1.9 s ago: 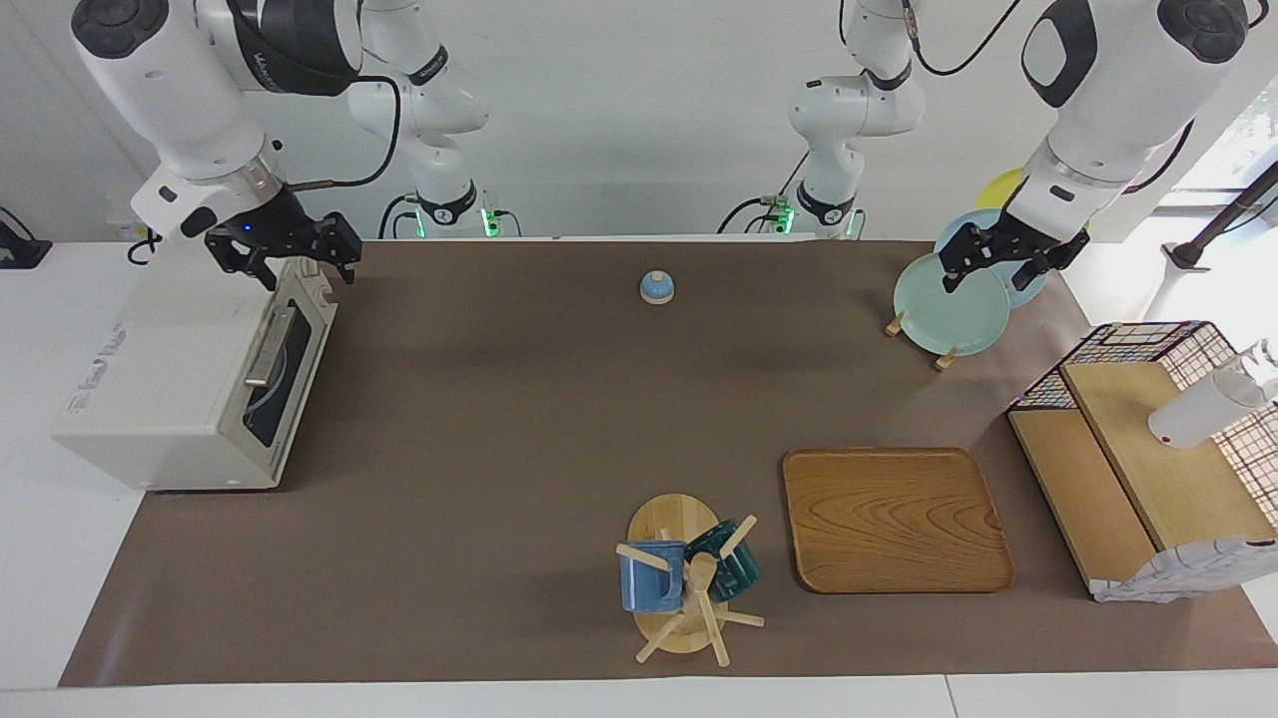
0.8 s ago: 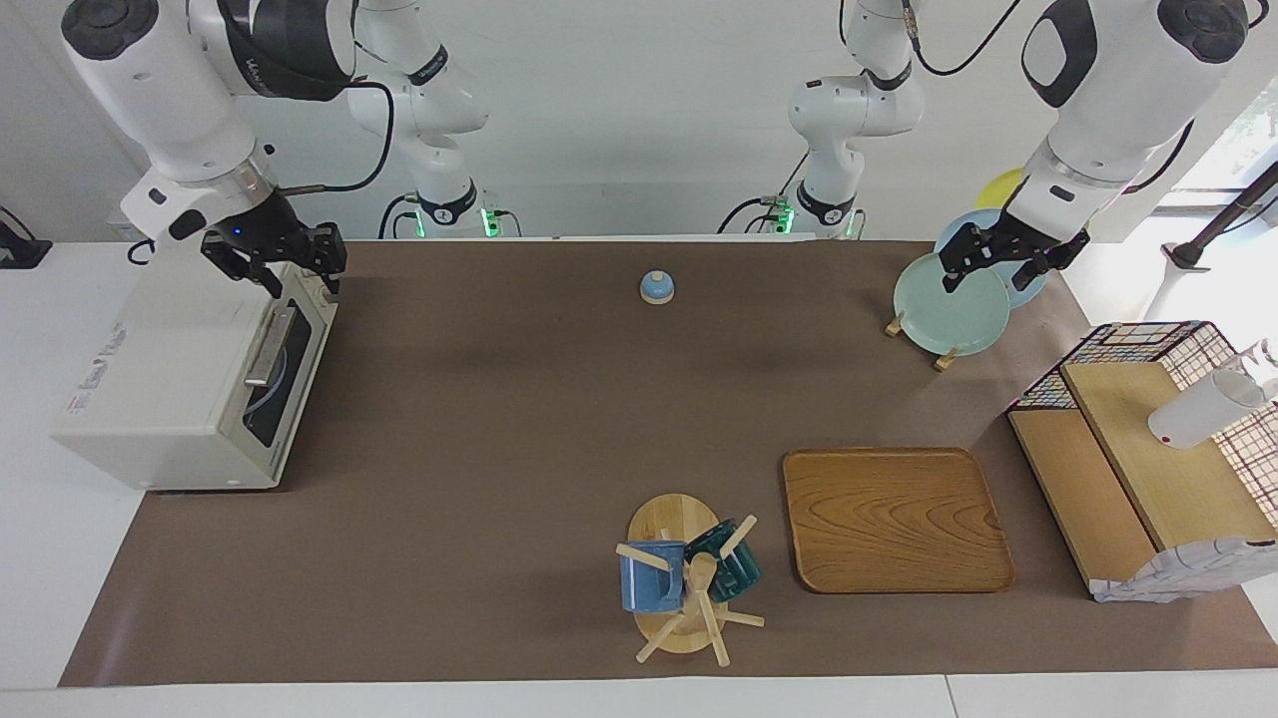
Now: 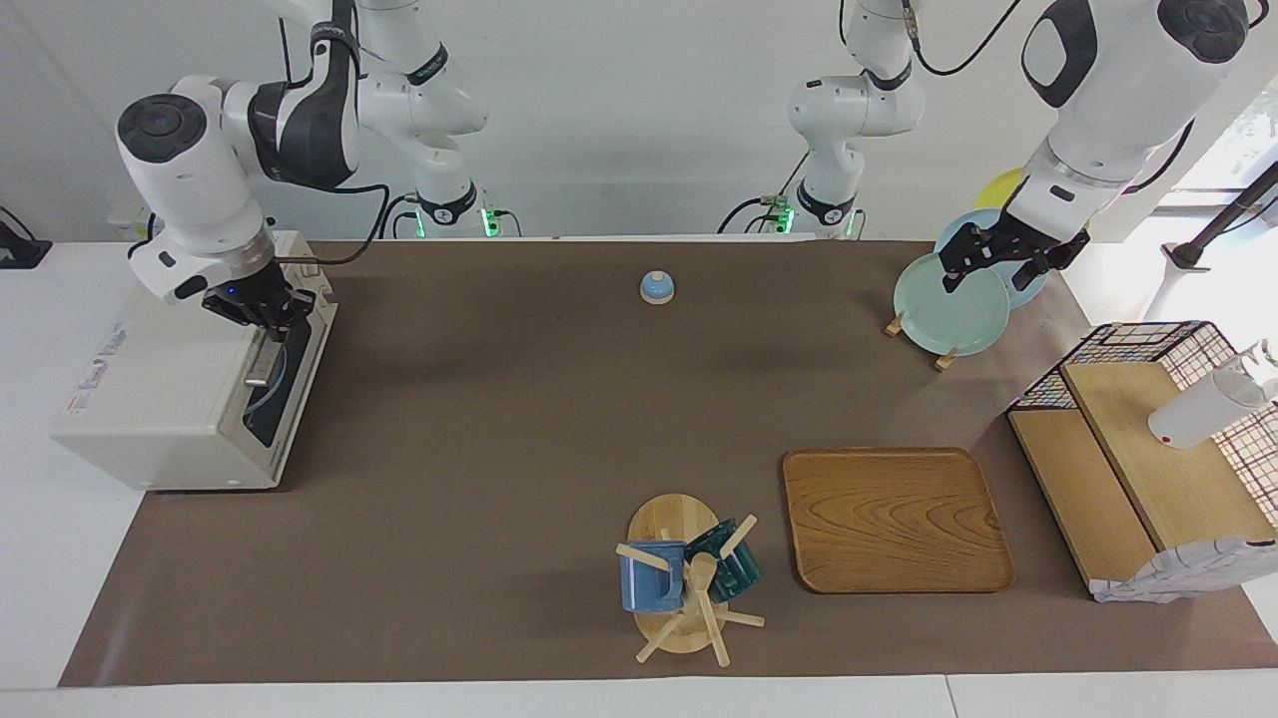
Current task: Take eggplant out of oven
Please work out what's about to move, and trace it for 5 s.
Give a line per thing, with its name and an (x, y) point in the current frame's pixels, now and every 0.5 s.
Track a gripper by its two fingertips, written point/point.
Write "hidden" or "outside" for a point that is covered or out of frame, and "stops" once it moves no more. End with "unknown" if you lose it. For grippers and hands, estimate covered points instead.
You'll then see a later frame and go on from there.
toaster oven door: (290, 377) (291, 377) (313, 382) (333, 390) (347, 400) stops
light blue plate: (268, 373) (268, 373) (268, 373) (269, 373) (274, 374) (278, 375) (282, 375) (282, 375) (282, 375) (282, 377) (311, 383)
dark purple eggplant: hidden hidden hidden (260, 380) (272, 382) (278, 383) (282, 383) (282, 383) (282, 383) (283, 382) (315, 375)
robot's right gripper: (277, 336)/(278, 336) (266, 336)/(266, 336) (291, 341)/(291, 341) (382, 385)/(383, 385) (402, 404)/(403, 404) (410, 407)/(410, 407) (370, 367)/(404, 366) (338, 370)/(365, 369) (336, 368)/(365, 366) (341, 374)/(356, 373) (359, 367)/(361, 367)

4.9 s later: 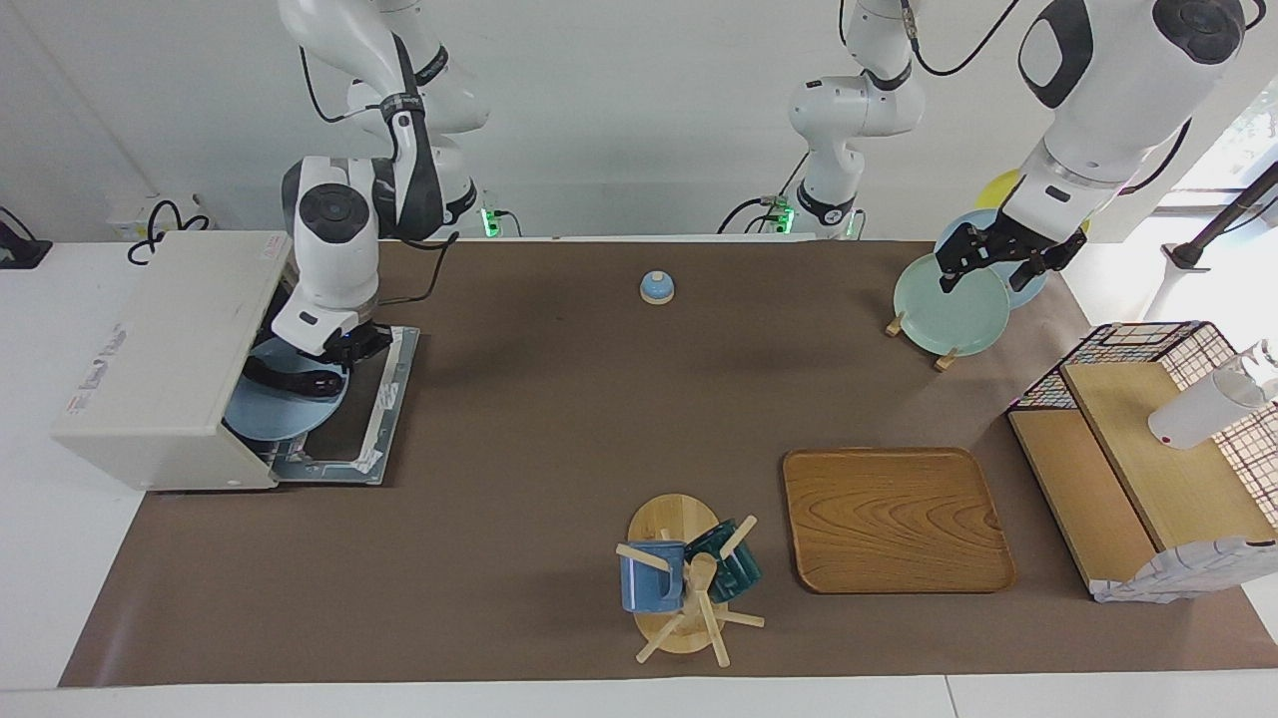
toaster oven door: (349, 403) (349, 403) (349, 403) (349, 403) (349, 403) (349, 403) (349, 403) (349, 403) (349, 403) (341, 395) (310, 382)
light blue plate: (286, 387) (423, 364) (540, 351) (598, 369) (655, 386) stops
dark purple eggplant: (290, 379) (426, 356) (542, 343) (600, 361) (657, 378) stops
robot's left gripper: (951, 286)/(1016, 284) (951, 287)/(1016, 284) (951, 287)/(1016, 284) (952, 287)/(1017, 284) (955, 287)/(1020, 284) (960, 289)/(1024, 285) (919, 309)/(974, 292) (837, 338)/(870, 302) (766, 394)/(771, 349) (698, 419)/(698, 374) (681, 417)/(677, 372)
robot's right gripper: (344, 369)/(347, 369) (468, 357)/(469, 357) (620, 340)/(621, 340) (698, 371)/(699, 371) (709, 377)/(715, 376) (690, 374)/(704, 373) (519, 370)/(520, 370) (416, 405)/(416, 405) (405, 406)/(406, 406) (395, 397)/(395, 397) (309, 357)/(310, 357)

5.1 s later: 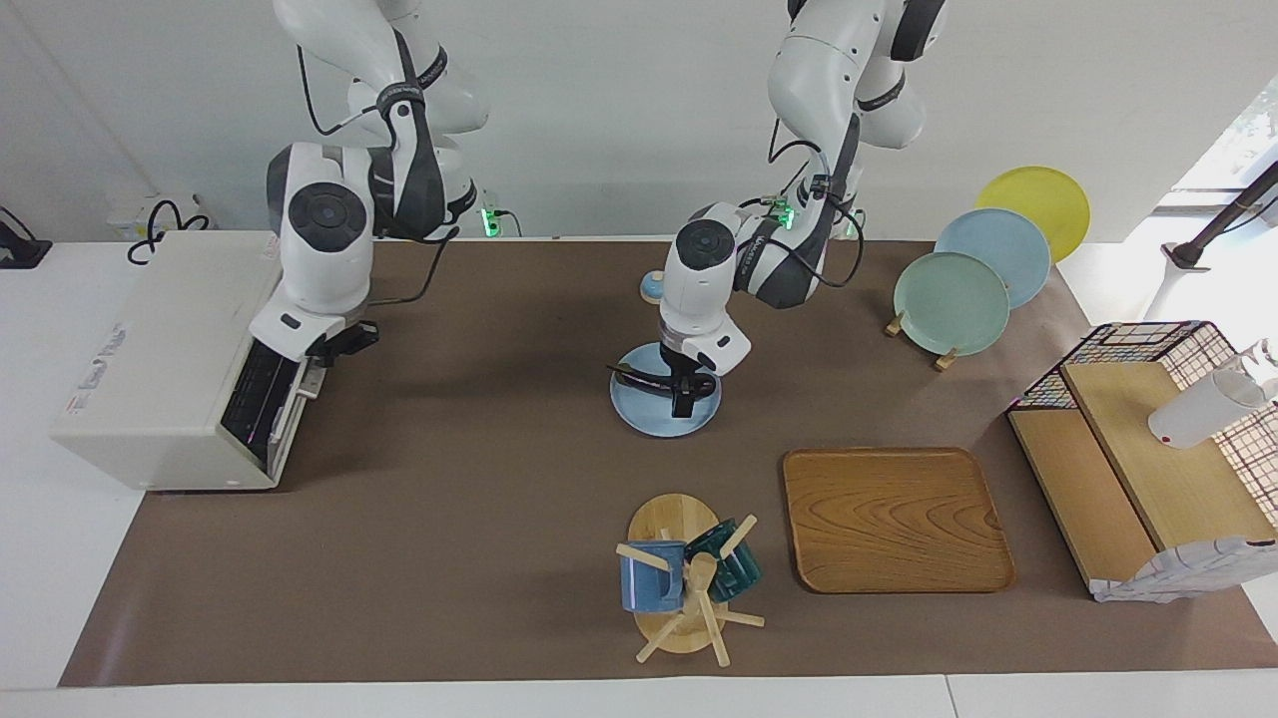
dark purple eggplant: (667, 381) (668, 381) (681, 389) (791, 408) (891, 438) (892, 477) (890, 498) stops
robot's left gripper: (682, 416)/(677, 371) (677, 410)/(674, 379) (695, 410)/(693, 392) (791, 428)/(800, 411) (886, 449)/(905, 441) (882, 503)/(902, 497) (879, 507)/(900, 503) (875, 499)/(931, 489) (938, 417)/(997, 404) (941, 318)/(1003, 308) (931, 296)/(992, 285)
robot's right gripper: (293, 353)/(293, 353) (282, 334)/(283, 334) (288, 286)/(326, 282) (272, 278)/(343, 270) (279, 284)/(353, 275) (265, 282)/(340, 275) (258, 280)/(332, 273) stops

